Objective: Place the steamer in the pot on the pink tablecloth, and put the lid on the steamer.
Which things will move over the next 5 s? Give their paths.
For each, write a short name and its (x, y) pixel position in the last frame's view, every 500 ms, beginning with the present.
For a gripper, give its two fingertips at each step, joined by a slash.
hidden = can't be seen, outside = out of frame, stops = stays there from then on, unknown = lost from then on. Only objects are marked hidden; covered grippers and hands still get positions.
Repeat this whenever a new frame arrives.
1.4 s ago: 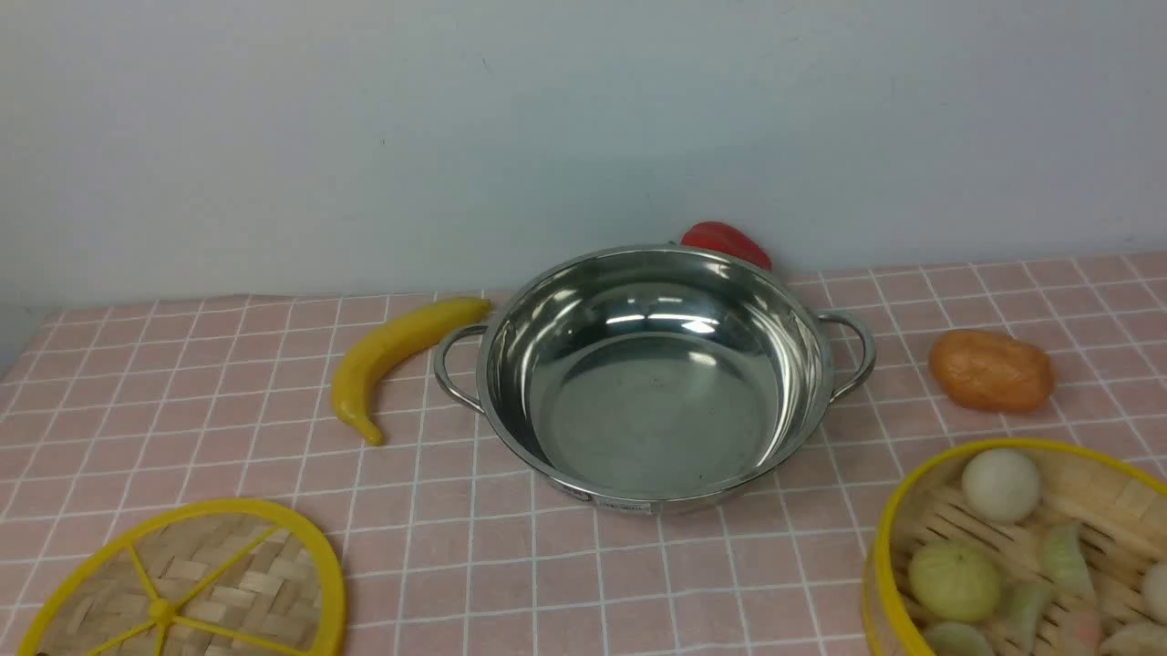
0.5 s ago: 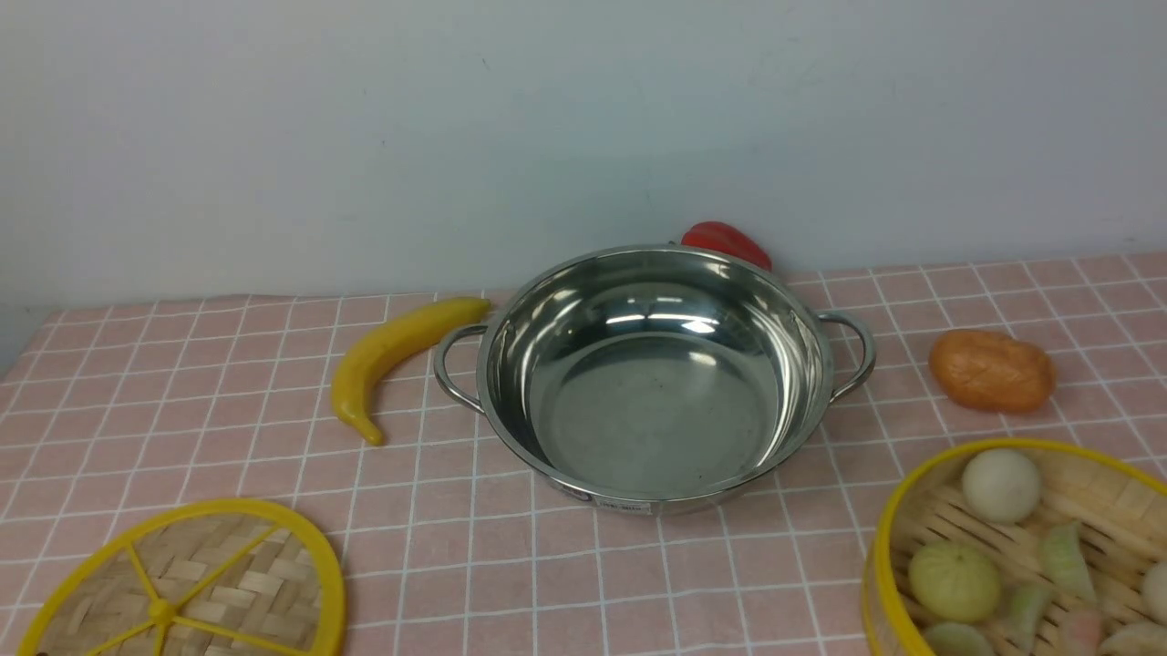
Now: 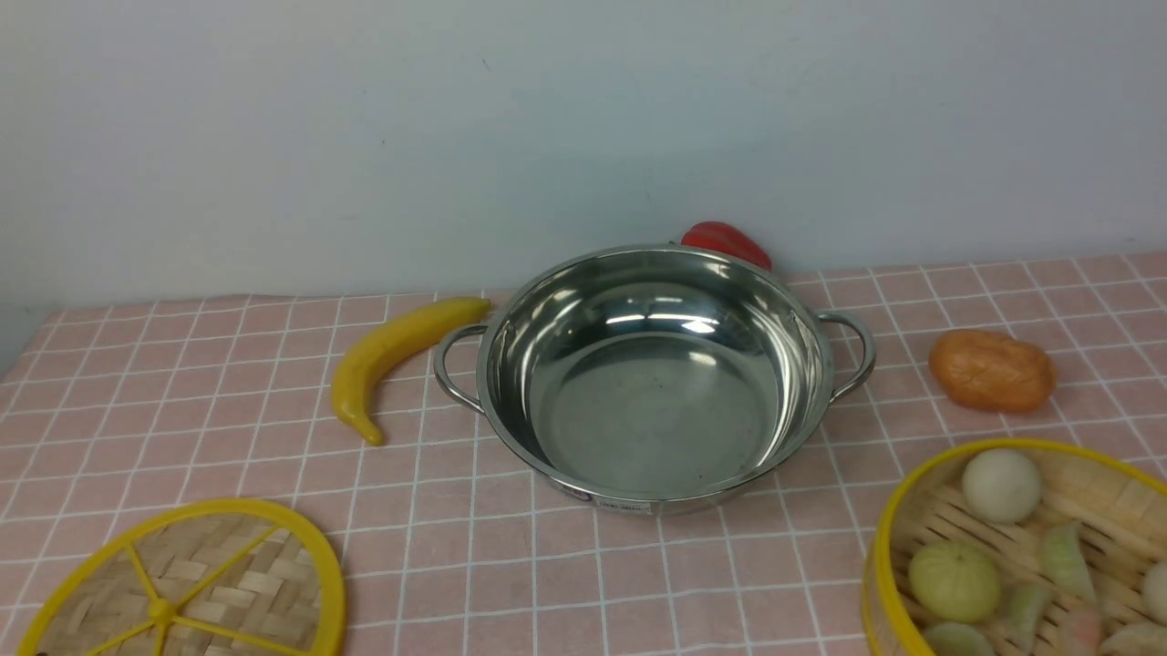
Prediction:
robot's left gripper: outside (63, 639)/(111, 634) (5, 600)/(42, 586) (44, 538)/(96, 539) (92, 545)/(145, 549) outside outside (76, 594)/(125, 593) (132, 612)/(176, 611) (68, 385)/(120, 385) outside
robot's right gripper: outside outside outside outside outside outside outside outside outside outside (1145, 458)/outside

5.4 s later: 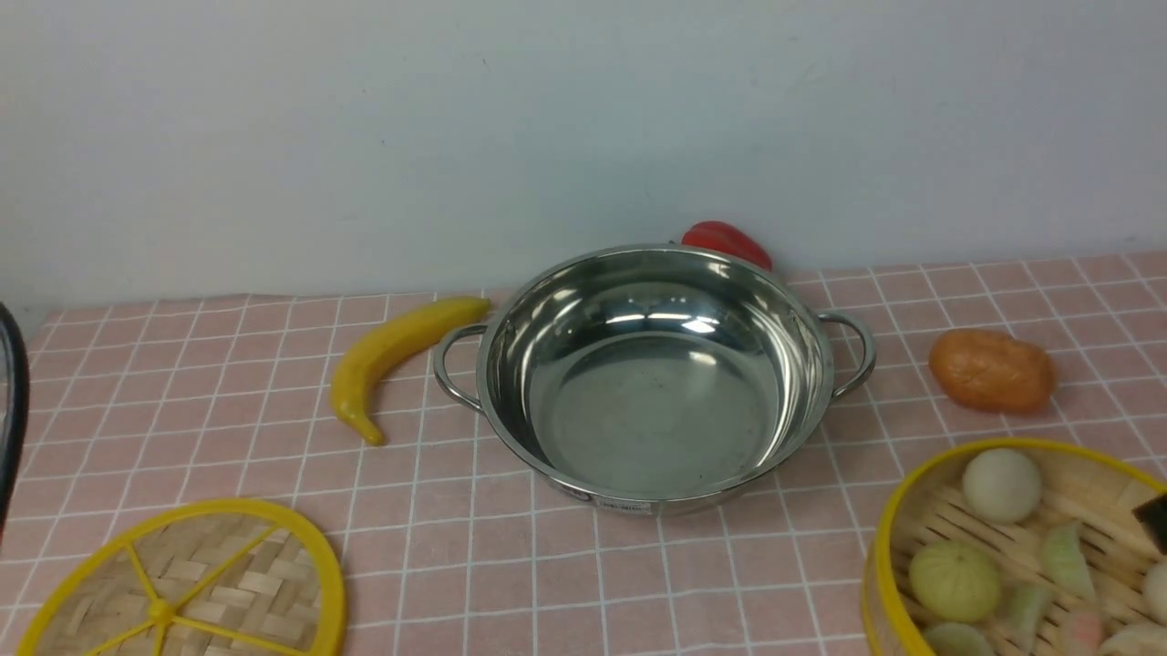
yellow-rimmed bamboo steamer with dumplings: (1039, 574) (1039, 574) (1039, 574) (1039, 574) (1035, 569) (1030, 535) (1015, 499) (970, 412) (837, 279) (702, 291) (654, 326)
robot's right gripper: outside (963, 499)/(1002, 490) (884, 560)/(921, 541) (888, 598)/(923, 577) (876, 644)/(910, 630) (910, 600)/(924, 592) (920, 510)/(937, 503) (875, 455)/(889, 446) (812, 369)/(818, 354) (637, 367)/(639, 352) (656, 404)/(657, 390)

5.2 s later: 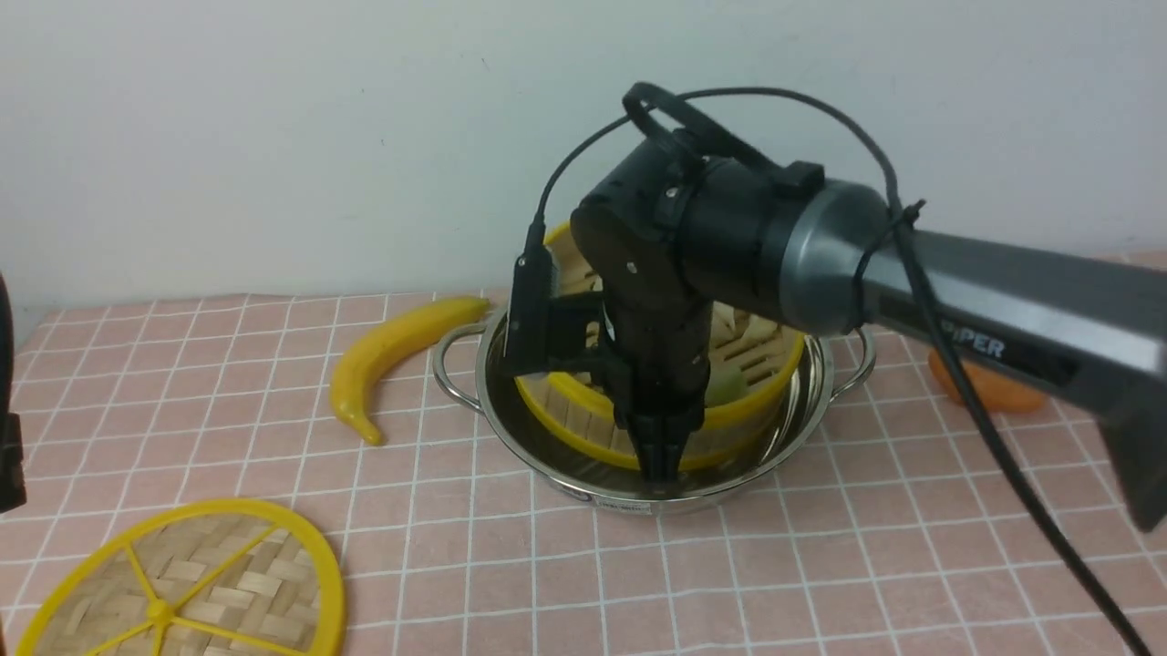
yellow-rimmed bamboo steamer with dumplings: (658, 346) (660, 370) (653, 374) stops
robot's right gripper: (657, 426)/(658, 412) (660, 458)/(661, 445) (653, 470)/(655, 442) (652, 470)/(665, 418) (613, 457)/(634, 408) (632, 455)/(657, 410) (619, 452)/(648, 408) (539, 342)/(575, 305) outside outside outside

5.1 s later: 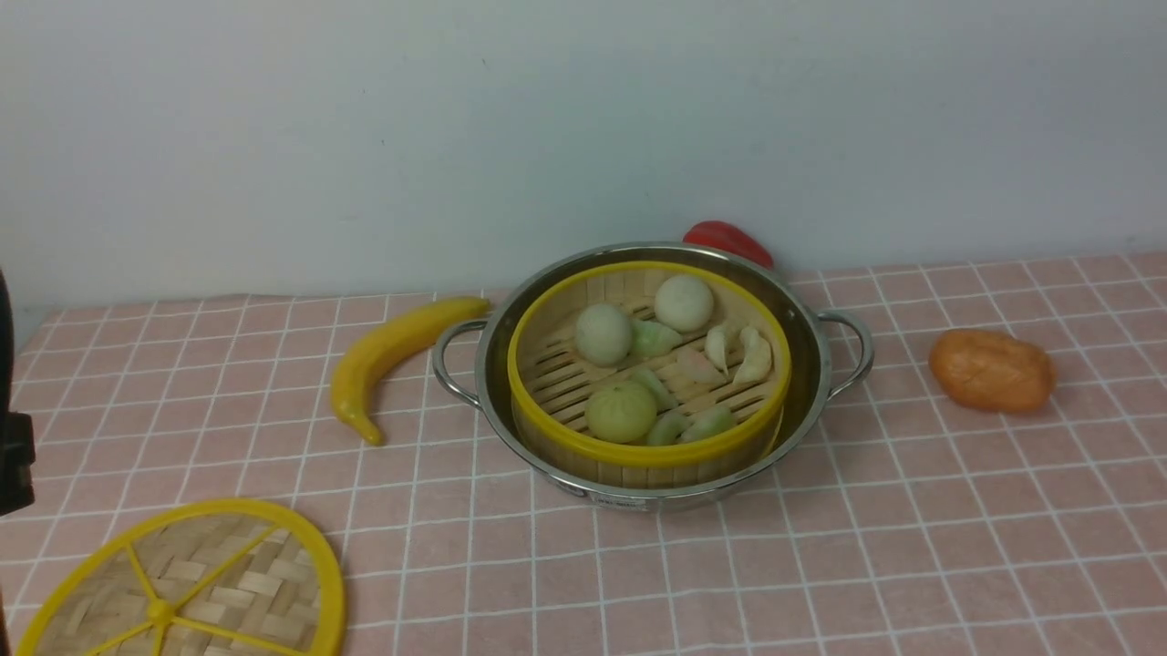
robot's left gripper: outside/(13, 437) outside/(12, 437) outside/(12, 437) outside/(12, 437) outside/(12, 437) outside/(12, 437) outside/(12, 436) outside/(1, 367) outside/(56, 607) (84, 633)/(132, 635) (130, 598)/(173, 600)

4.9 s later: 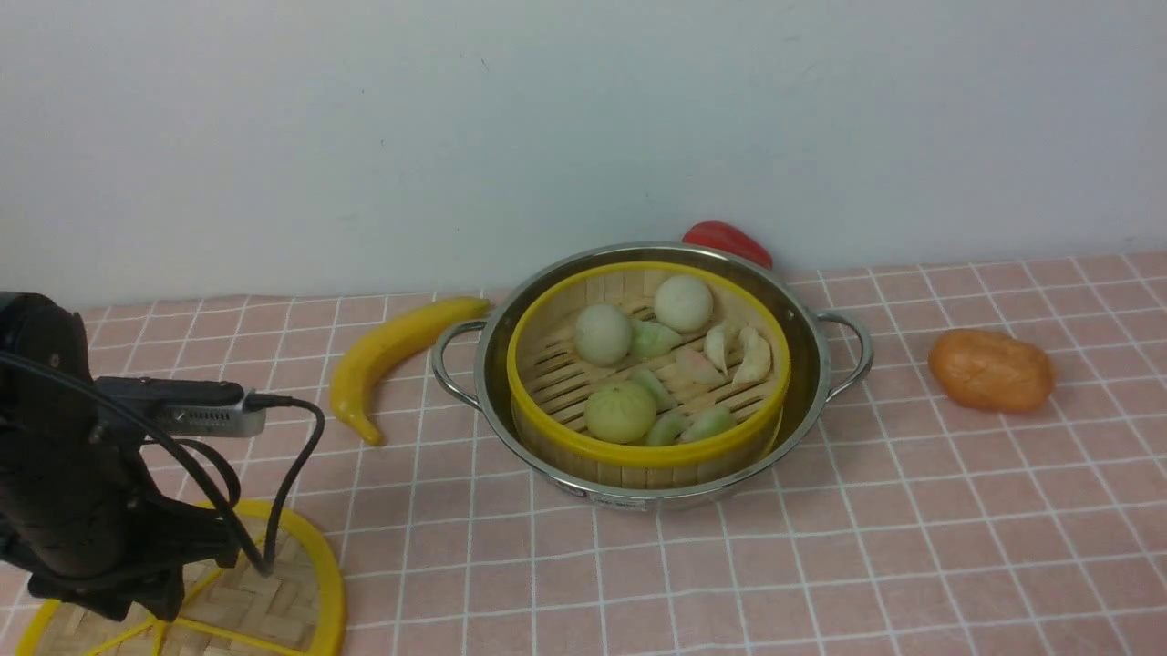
yellow-rimmed woven bamboo lid: (175, 614) (175, 615) (176, 618) (146, 574) (300, 393) (533, 300) (616, 309) (624, 316) (633, 323) (642, 319) (630, 357)
robot's left gripper: (124, 604)/(168, 606) (139, 599)/(183, 599) (150, 619)/(174, 619) (136, 611)/(160, 611) (193, 362)/(216, 366) (539, 251)/(553, 265) (609, 277)/(620, 292) (618, 283)/(628, 298) (632, 273)/(641, 288) (635, 275)/(645, 291) (611, 300)/(622, 315)

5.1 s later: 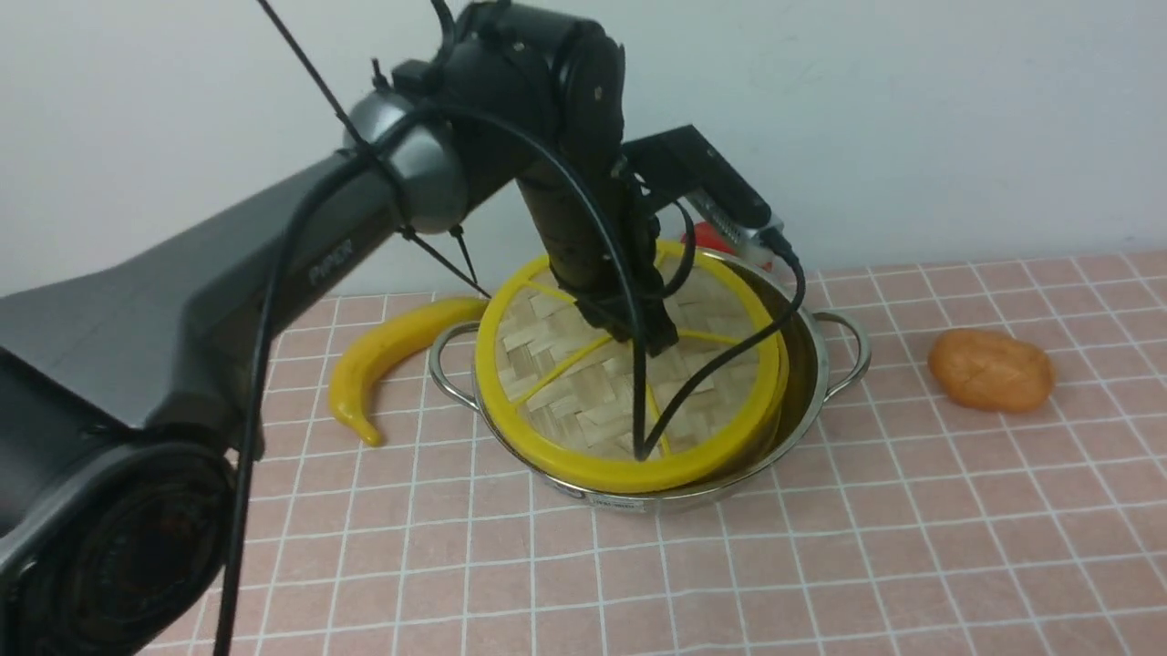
yellow-rimmed woven bamboo lid: (627, 364) (647, 346) (618, 348) (633, 320) (649, 296) (647, 321) (643, 315) (636, 346) (639, 357) stops
robot's left gripper: (621, 314)/(631, 329) (647, 295)/(657, 309) (615, 294)/(626, 307) (606, 294)/(617, 307) (638, 259)/(649, 272) (641, 283)/(652, 295) (628, 265)/(642, 276) (625, 291)/(637, 303) (636, 298)/(648, 310) stops

